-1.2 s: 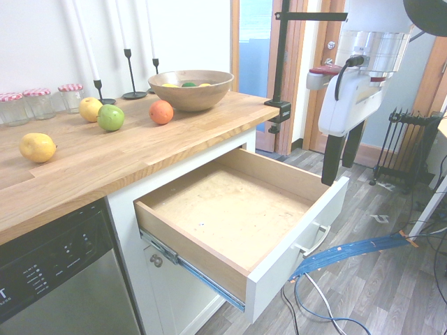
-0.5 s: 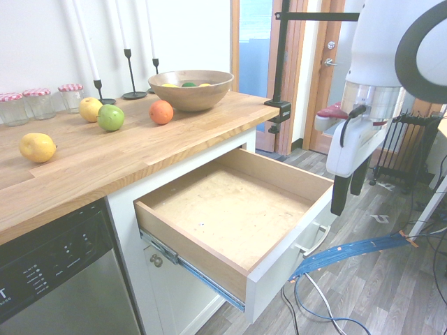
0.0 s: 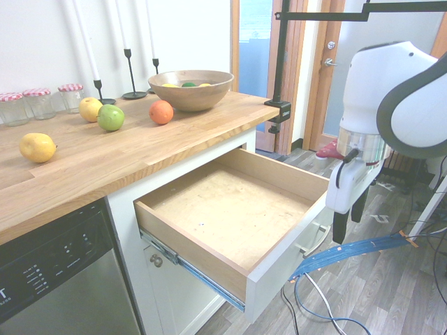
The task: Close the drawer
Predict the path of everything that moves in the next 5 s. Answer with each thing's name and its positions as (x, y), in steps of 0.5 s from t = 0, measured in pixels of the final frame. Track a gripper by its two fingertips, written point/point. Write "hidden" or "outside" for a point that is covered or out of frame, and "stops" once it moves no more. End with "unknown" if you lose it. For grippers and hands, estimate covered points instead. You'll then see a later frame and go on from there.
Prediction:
white wooden drawer: (240, 225) (240, 225) (240, 225) (240, 225) (240, 225) (240, 225) (233, 221) (226, 218) (216, 212) (206, 206) (199, 201)
robot gripper: (338, 242)/(356, 221) (339, 270)/(355, 247) (337, 284)/(352, 261) (331, 281)/(345, 262) (323, 271)/(334, 257) (321, 264)/(333, 247) (309, 259)/(322, 241) (297, 254)/(310, 236) (275, 240)/(289, 223) (254, 227)/(267, 210) (237, 217)/(251, 201)

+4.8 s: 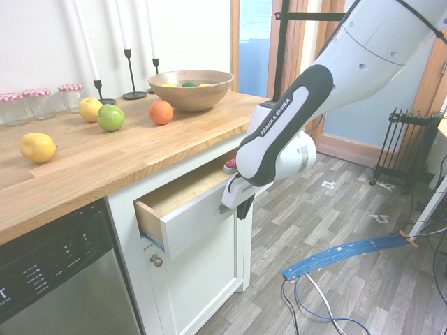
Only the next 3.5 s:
white wooden drawer: (200, 202) (197, 199) (195, 196) (193, 193) (192, 190) stops
robot gripper: (241, 218)/(254, 202) (232, 215)/(246, 199) (223, 212)/(237, 196) (215, 208)/(230, 193) (212, 203)/(226, 189) (230, 207)/(244, 191) (275, 214)/(287, 196) (321, 210)/(330, 191)

